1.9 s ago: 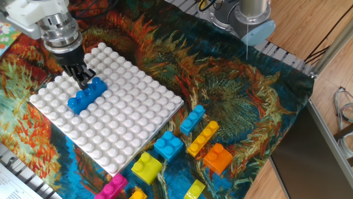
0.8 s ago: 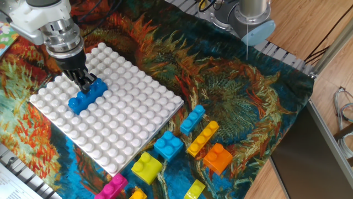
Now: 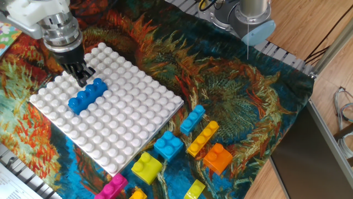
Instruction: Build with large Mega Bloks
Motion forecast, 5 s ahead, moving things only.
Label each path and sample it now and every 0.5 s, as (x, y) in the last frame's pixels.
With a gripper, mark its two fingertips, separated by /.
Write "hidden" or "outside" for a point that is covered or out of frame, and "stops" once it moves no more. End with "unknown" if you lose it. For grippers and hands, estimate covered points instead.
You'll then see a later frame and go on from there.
gripper: (83, 86)/(83, 86) (79, 83)/(78, 83) (87, 91)/(87, 91) (95, 97)/(91, 95) (114, 109)/(105, 103) (128, 116)/(115, 107) (140, 132)/(127, 123) (150, 142)/(136, 133) (161, 153)/(144, 142) (167, 154)/(149, 143) (167, 152)/(149, 141)

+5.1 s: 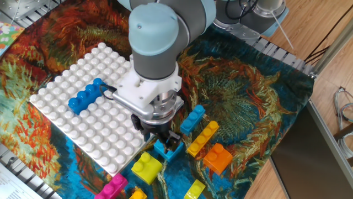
gripper: (167, 151)/(149, 140) (170, 146)/(152, 135) (172, 149)/(154, 136) (171, 147)/(152, 133) (171, 149)/(153, 134) (175, 150)/(157, 136) (179, 151)/(160, 137) stops

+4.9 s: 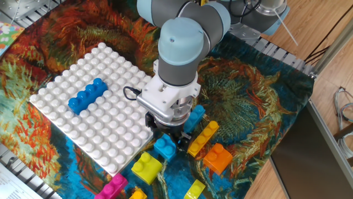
light blue square block: (168, 146) (168, 146) (168, 146) (168, 147) (169, 147) (170, 145) (169, 142) (167, 135) (161, 122) (150, 106) (142, 95)
gripper: (178, 151)/(158, 137) (180, 149)/(160, 135) (181, 148)/(161, 134) (179, 150)/(161, 137) (171, 146)/(170, 146) (172, 142)/(172, 142) (171, 141)/(171, 141) (170, 133)/(169, 132) (163, 120)/(163, 120) (149, 103)/(149, 103) (140, 93)/(140, 93)

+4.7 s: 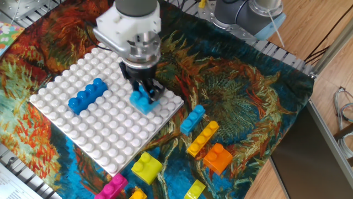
light blue square block: (145, 99) (140, 93) (135, 86) (130, 80) (128, 80) (127, 80) (125, 78) stops
gripper: (145, 97)/(144, 97) (134, 86)/(134, 85) (130, 78)/(129, 78) (130, 78)/(129, 78) (127, 78)/(126, 78) (126, 77)/(126, 77) (123, 75)/(123, 75) (123, 74)/(123, 74) (124, 73)/(124, 73) (121, 74)/(121, 74) (122, 76)/(122, 76)

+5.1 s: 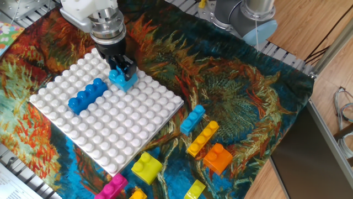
white studded baseplate: (106, 107) (106, 107) (106, 107) (106, 107) (106, 107) (106, 107) (106, 107) (106, 108) (104, 109) (102, 111) (101, 112)
dark blue four-stud block: (88, 96) (88, 96) (88, 96) (88, 96) (88, 96) (88, 96) (88, 96) (87, 97) (85, 99) (83, 100) (81, 103)
gripper: (122, 76)/(122, 76) (122, 76)/(122, 76) (121, 76)/(121, 76) (123, 76)/(123, 75) (122, 75)/(122, 75) (123, 75)/(123, 75) (124, 76)/(123, 76) (124, 77)/(124, 77) (123, 79)/(123, 78) (123, 80)/(122, 80) (126, 84)/(112, 77)

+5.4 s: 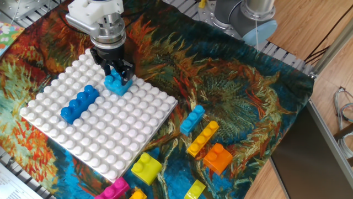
gripper: (124, 84)/(109, 76) (124, 84)/(108, 76) (126, 85)/(107, 76) (122, 80)/(110, 74) (117, 75)/(117, 74) (117, 77)/(117, 77) (118, 81)/(118, 80) (118, 82)/(117, 82) (116, 78)/(116, 78) (115, 75)/(114, 75) (114, 74)/(113, 74)

